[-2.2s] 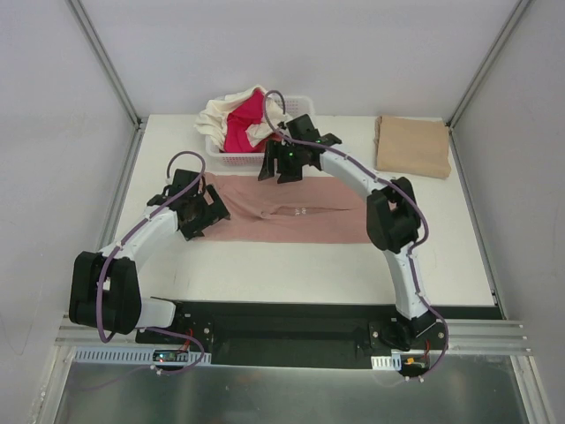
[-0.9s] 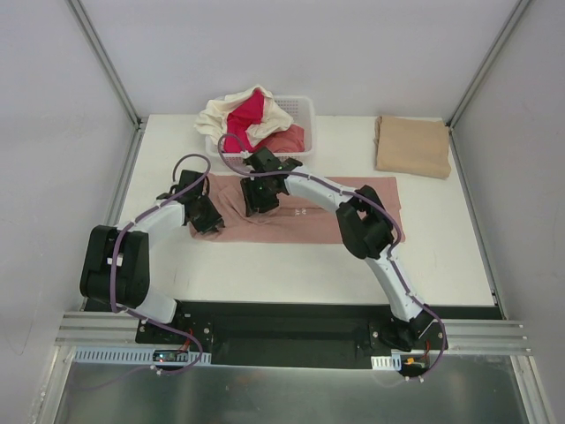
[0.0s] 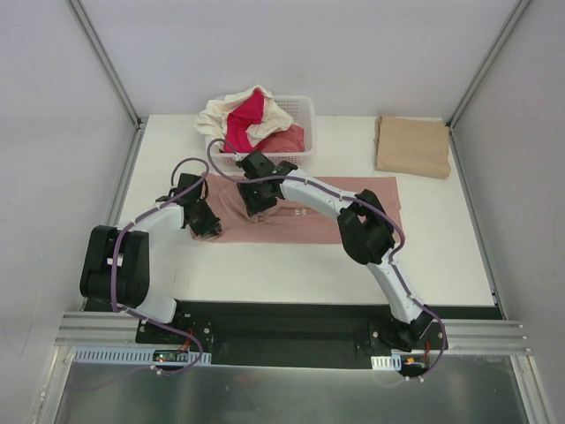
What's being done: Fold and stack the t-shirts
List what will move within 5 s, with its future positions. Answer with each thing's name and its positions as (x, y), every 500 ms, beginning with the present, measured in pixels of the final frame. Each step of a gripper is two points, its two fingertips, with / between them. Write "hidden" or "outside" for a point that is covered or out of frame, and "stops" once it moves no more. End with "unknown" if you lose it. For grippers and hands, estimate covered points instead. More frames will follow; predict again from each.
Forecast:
robot's left gripper: (217, 231)/(220, 229) (217, 232)/(220, 230) (218, 233)/(220, 231) (218, 232)/(220, 231) (219, 232)/(220, 231) (219, 232)/(220, 232) (219, 232)/(220, 232) (219, 232)/(220, 232) (220, 212)/(232, 204) (241, 193)/(253, 185) (239, 203)/(251, 194)
robot's right gripper: (250, 214)/(260, 210) (257, 206)/(259, 206) (265, 193)/(280, 175) (271, 185)/(289, 183) (263, 195)/(274, 196) (261, 203)/(269, 203) (265, 197)/(265, 197) (267, 189)/(279, 180) (273, 181)/(298, 166) (313, 198)/(339, 196) (328, 203)/(352, 206)

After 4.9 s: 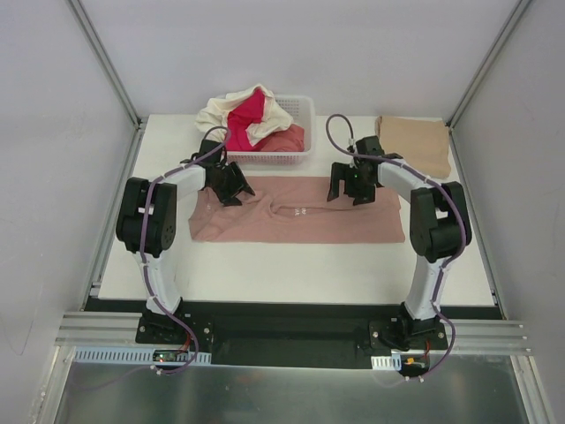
dusty pink t-shirt: (298, 209) (291, 227) (283, 247) (287, 248) (299, 248) (329, 251) (345, 233) (341, 235) (340, 234) (337, 228) (338, 218)
robot's left gripper: (239, 203)/(251, 194) (239, 203)/(253, 194) (233, 204)/(257, 190) (222, 223)/(242, 211) (249, 208)/(263, 200) (320, 211)/(334, 208) (335, 177)/(349, 171) (332, 177)/(356, 172) (305, 181)/(333, 180) (255, 211)/(285, 208) (249, 214)/(277, 209)
robot's right gripper: (329, 200)/(353, 203) (293, 267)/(317, 262) (287, 250)/(311, 242) (274, 207)/(297, 207) (279, 235)/(303, 235) (314, 257)/(340, 259) (341, 237)/(366, 244) (350, 204)/(377, 211) (346, 188)/(372, 194) (329, 180)/(354, 180) (328, 159)/(351, 161)

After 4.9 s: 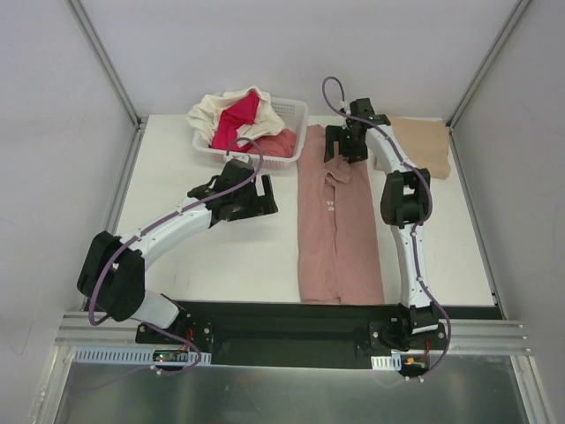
robot's left gripper: (249, 214)/(277, 209) (259, 219)/(287, 215) (261, 229)/(289, 226) (260, 231)/(288, 227) (259, 232)/(287, 229) (258, 234)/(286, 230) (258, 235)/(286, 231) (259, 236)/(287, 233) (265, 233)/(292, 230) (275, 240)/(302, 239) (281, 274)/(307, 275)
robot's right gripper: (327, 161)/(350, 162) (332, 160)/(356, 161) (348, 154)/(362, 160) (345, 167)/(355, 171) (346, 174)/(347, 175) (350, 168)/(350, 168) (354, 171)/(358, 172) (340, 164)/(365, 167) (331, 138)/(353, 146) (337, 138)/(358, 147) (349, 154)/(374, 161)

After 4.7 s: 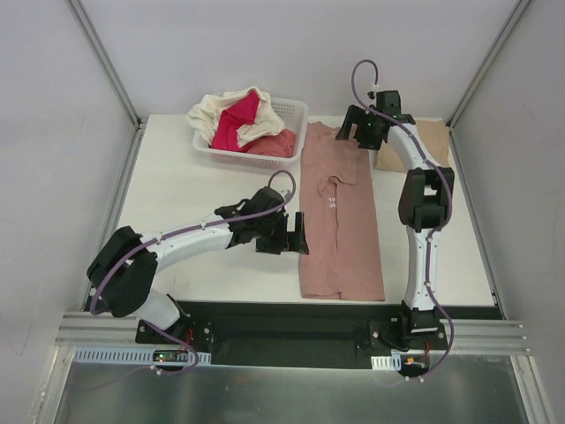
dusty pink t-shirt: (339, 215) (339, 215) (339, 215) (339, 215) (339, 215) (339, 215) (338, 217) (335, 220) (335, 198) (334, 188) (334, 186)
robot's left gripper: (281, 252)/(309, 252) (288, 288)/(308, 289) (296, 292)/(308, 292) (297, 291)/(312, 291) (300, 287)/(317, 287) (303, 290)/(316, 290) (308, 293)/(309, 293) (307, 297)/(307, 297) (315, 235)/(316, 235) (313, 196)/(313, 196) (307, 197)/(309, 196)
robot's right gripper: (337, 138)/(359, 145) (365, 216)/(393, 225) (373, 271)/(402, 283) (367, 284)/(394, 299) (365, 285)/(387, 296) (367, 288)/(384, 297) (374, 294)/(374, 294) (372, 295)/(372, 295) (368, 234)/(368, 234) (364, 190)/(364, 191) (362, 191)/(363, 191)

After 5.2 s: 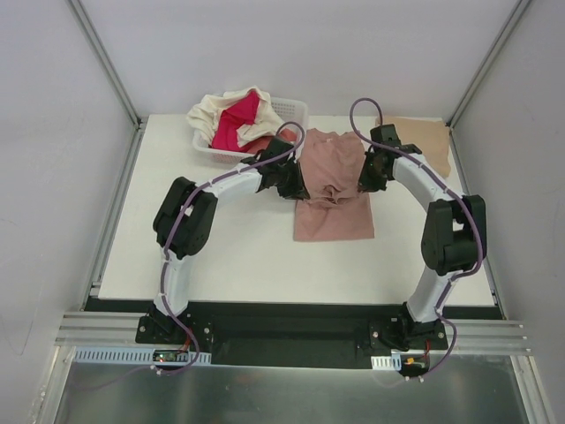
dusty pink t-shirt: (334, 186) (334, 186) (334, 186) (334, 184) (335, 178) (335, 178) (335, 178) (335, 178) (335, 180) (333, 187) (323, 225)
robot's left gripper: (307, 197)/(309, 196) (292, 197)/(318, 191) (260, 227)/(287, 221) (245, 248)/(272, 239) (257, 239)/(284, 230) (286, 226)/(300, 222) (296, 226)/(299, 225) (299, 226)/(300, 226) (299, 225)/(300, 225) (293, 234)/(293, 234) (286, 275)/(286, 275)
robot's right gripper: (361, 189)/(362, 190) (347, 183)/(373, 193) (306, 197)/(329, 203) (302, 171)/(322, 180) (325, 166)/(346, 173) (363, 220)/(384, 234) (367, 222)/(389, 237) (368, 226)/(387, 240) (367, 225)/(375, 231) (367, 238)/(367, 238) (367, 276)/(367, 276)

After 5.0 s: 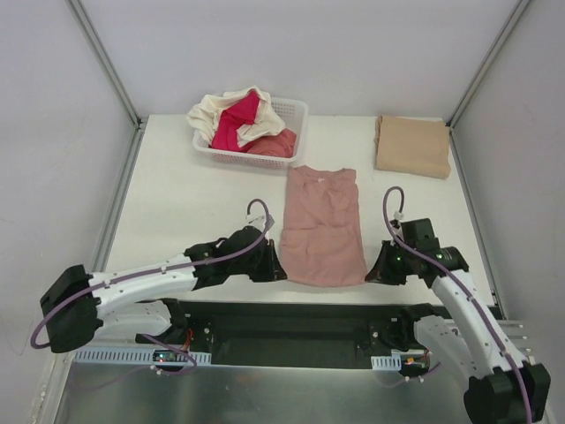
dusty pink t-shirt: (322, 229) (326, 232) (331, 234) (333, 229) (333, 224) stops
robot's left gripper: (286, 275)/(286, 275) (285, 255)/(286, 255) (281, 222)/(282, 222) (285, 202)/(286, 202) (290, 186)/(290, 186) (292, 183)/(293, 183) (288, 186)/(305, 183) (300, 204)/(326, 206) (297, 241)/(323, 242) (295, 244)/(321, 244) (287, 225)/(313, 226)
robot's right gripper: (367, 279)/(367, 279) (385, 262)/(385, 262) (387, 241)/(387, 241) (389, 221)/(389, 221) (386, 202)/(386, 202) (379, 198)/(379, 198) (365, 188)/(384, 199) (357, 201)/(380, 214) (347, 192)/(369, 205) (345, 188)/(367, 199) (371, 184)/(397, 195)

